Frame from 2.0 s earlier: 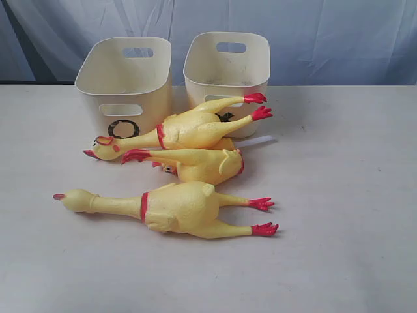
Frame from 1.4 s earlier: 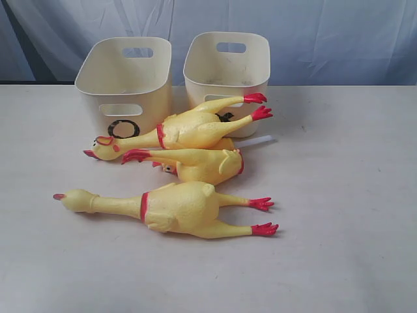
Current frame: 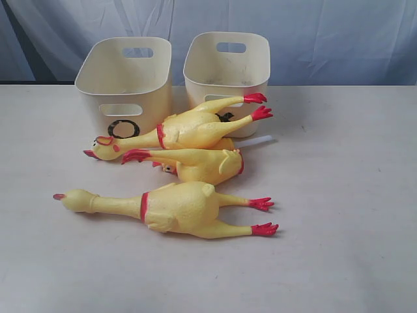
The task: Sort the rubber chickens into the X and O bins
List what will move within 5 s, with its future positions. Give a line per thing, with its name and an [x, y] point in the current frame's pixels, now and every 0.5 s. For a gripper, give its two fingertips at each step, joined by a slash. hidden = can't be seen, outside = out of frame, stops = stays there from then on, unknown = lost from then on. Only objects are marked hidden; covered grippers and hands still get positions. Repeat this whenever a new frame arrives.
robot's left gripper: outside outside outside outside [49, 125]/[49, 125] [115, 129]/[126, 152] [147, 130]/[157, 164] [162, 133]/[169, 166] [163, 150]/[168, 180] [161, 149]/[165, 176] [169, 140]/[173, 167]

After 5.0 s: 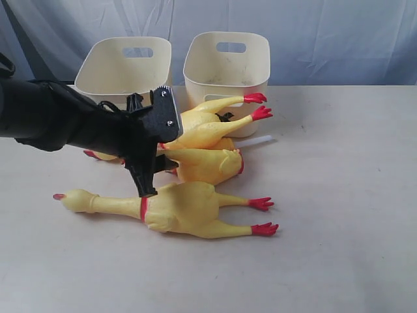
headless rubber chicken body: [197, 164] [199, 160] [201, 157] [206, 134] [214, 47] [229, 33] [219, 11] [228, 15] [227, 17] [228, 30] [227, 50]
robot's left gripper: [169, 140]/[173, 167] [171, 153]/[172, 162] [175, 158]/[176, 167] [176, 120]/[177, 129] [183, 49]/[189, 55] [200, 33]/[206, 38] [194, 13]/[200, 17] [208, 17]/[214, 20] [205, 18]/[211, 20] [208, 38]/[214, 39] [207, 37]/[215, 39]

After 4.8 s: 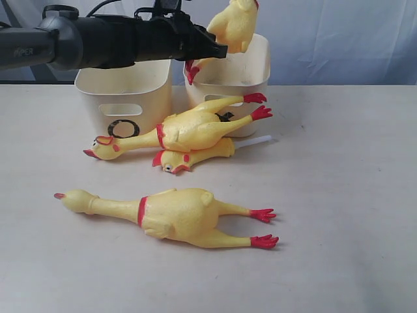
headless rubber chicken body: [229, 33] [225, 75] [224, 93] stops
robot's left gripper: [208, 38]/[214, 40] [205, 36]/[218, 39] [202, 35]/[221, 40] [203, 10]/[204, 10] [155, 53]/[156, 53] [117, 127]/[117, 128] [107, 132]/[107, 132] [91, 98]/[91, 99] [69, 100]/[70, 101] [57, 123]/[57, 124] [59, 140]/[59, 141]

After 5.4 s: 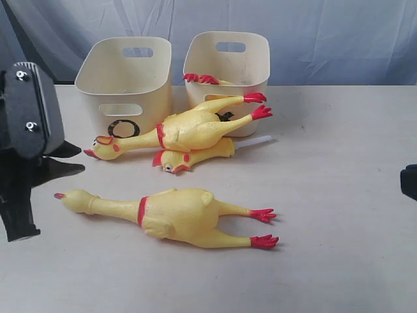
whole yellow rubber chicken: [172, 217] [172, 217] [172, 217] [172, 217] [172, 217] [173, 218] [182, 205] [172, 125] [141, 50] [101, 14] [96, 34]
robot's left gripper: [77, 152]/[81, 170] [100, 156]/[97, 195] [100, 174]/[94, 210] [87, 177]/[79, 212] [89, 189]/[80, 222] [88, 195]/[84, 212] [88, 199]/[85, 214] [70, 171]/[74, 183] [37, 91]/[43, 97] [28, 67]/[35, 72] [26, 81]/[33, 85]
robot's right gripper: [397, 177]/[397, 177] [389, 185]/[389, 185] stops

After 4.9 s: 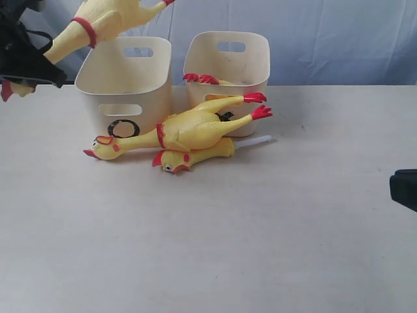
whole yellow rubber chicken: [96, 27] [94, 54] [94, 63] [94, 71] [94, 78] stops
robot's left gripper: [31, 76]/[37, 80] [22, 97]/[28, 100] [25, 96]/[32, 99] [30, 102]/[36, 105] [28, 92]/[47, 101] [32, 52]/[64, 64] [54, 19]/[55, 20] [63, 28]/[64, 28] [85, 167]/[85, 167] [131, 161]/[135, 198] [128, 135]/[136, 166]

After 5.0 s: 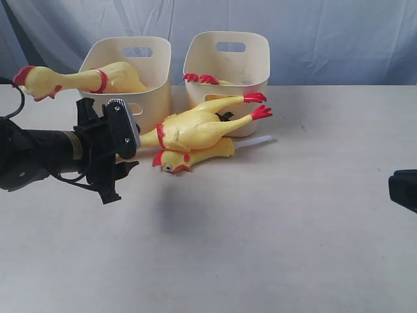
whole yellow rubber chicken: [182, 130] [182, 130] [182, 130] [182, 130] [182, 130] [180, 131] [177, 131] [174, 132] [180, 118] [164, 73] [139, 27]
rubber chicken head with white tube: [201, 155] [201, 155] [201, 155] [201, 155] [201, 155] [198, 155] [196, 155] [194, 155] [206, 166] [208, 171] [208, 171]
robot's left gripper: [128, 135]/[136, 166] [136, 133]/[141, 163] [121, 129]/[128, 158] [125, 138]/[130, 164] [129, 133]/[133, 159] [129, 138]/[132, 164] [131, 140]/[132, 153] [122, 140]/[123, 151] [124, 142]/[125, 151] [106, 117]/[111, 127] [101, 73]/[110, 76]

